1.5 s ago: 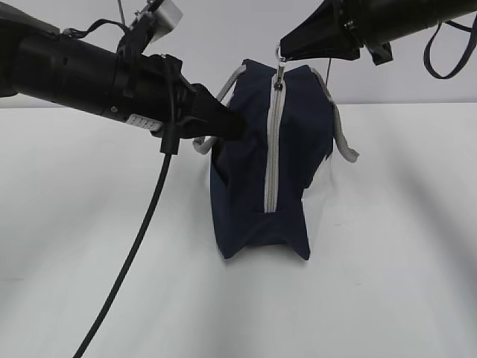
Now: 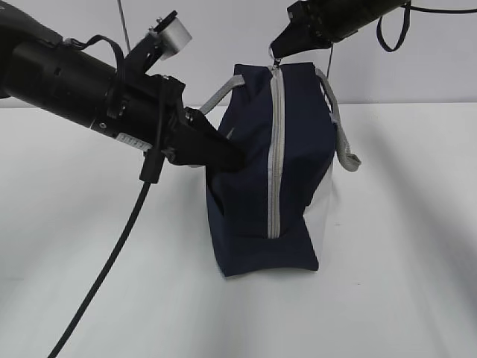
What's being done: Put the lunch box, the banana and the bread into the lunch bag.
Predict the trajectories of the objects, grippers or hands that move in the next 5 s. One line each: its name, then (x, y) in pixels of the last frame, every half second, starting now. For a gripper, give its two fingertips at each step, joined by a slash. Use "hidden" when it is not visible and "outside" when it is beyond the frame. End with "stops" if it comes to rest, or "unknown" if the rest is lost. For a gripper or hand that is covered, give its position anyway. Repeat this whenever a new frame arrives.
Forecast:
navy lunch bag with grey zipper and handles: (269, 169) (268, 171) (267, 173) (265, 175) (262, 178) (261, 179) (260, 180) stops
robot's left gripper: (243, 163)/(243, 163) (241, 177)/(242, 177) (228, 168)/(242, 170) (211, 115)/(231, 90) (207, 86)/(222, 66) (215, 79)/(232, 60) (226, 89)/(233, 81) (230, 86)/(230, 85) (231, 87)/(232, 87) stops
robot's right gripper: (276, 51)/(276, 51) (265, 62)/(265, 62) (263, 46)/(263, 46) (262, 49)/(262, 49) (263, 52)/(263, 52) (266, 58)/(266, 58) (266, 58)/(266, 58) (267, 68)/(267, 68) (260, 78)/(260, 78) (263, 100)/(263, 100) (266, 105)/(266, 105)

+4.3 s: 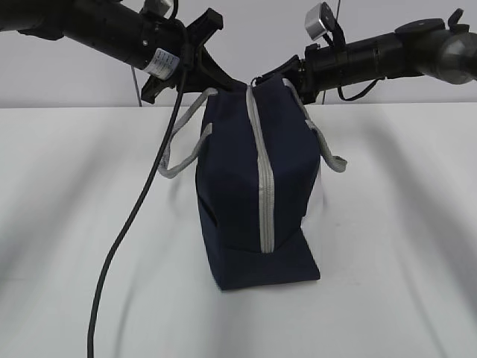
robot's left gripper: (231, 87)/(232, 87) (234, 85)/(234, 85) (225, 92)/(243, 76) (176, 80)/(208, 62) (105, 98)/(143, 93) (81, 111)/(116, 109) (5, 158)/(46, 158) outside outside stops
robot's right gripper: (259, 86)/(259, 86) (266, 105)/(266, 105) (271, 104)/(280, 98) (306, 62)/(328, 74) (325, 79)/(351, 89) (345, 94)/(379, 98) (419, 103)/(463, 98) outside outside stops

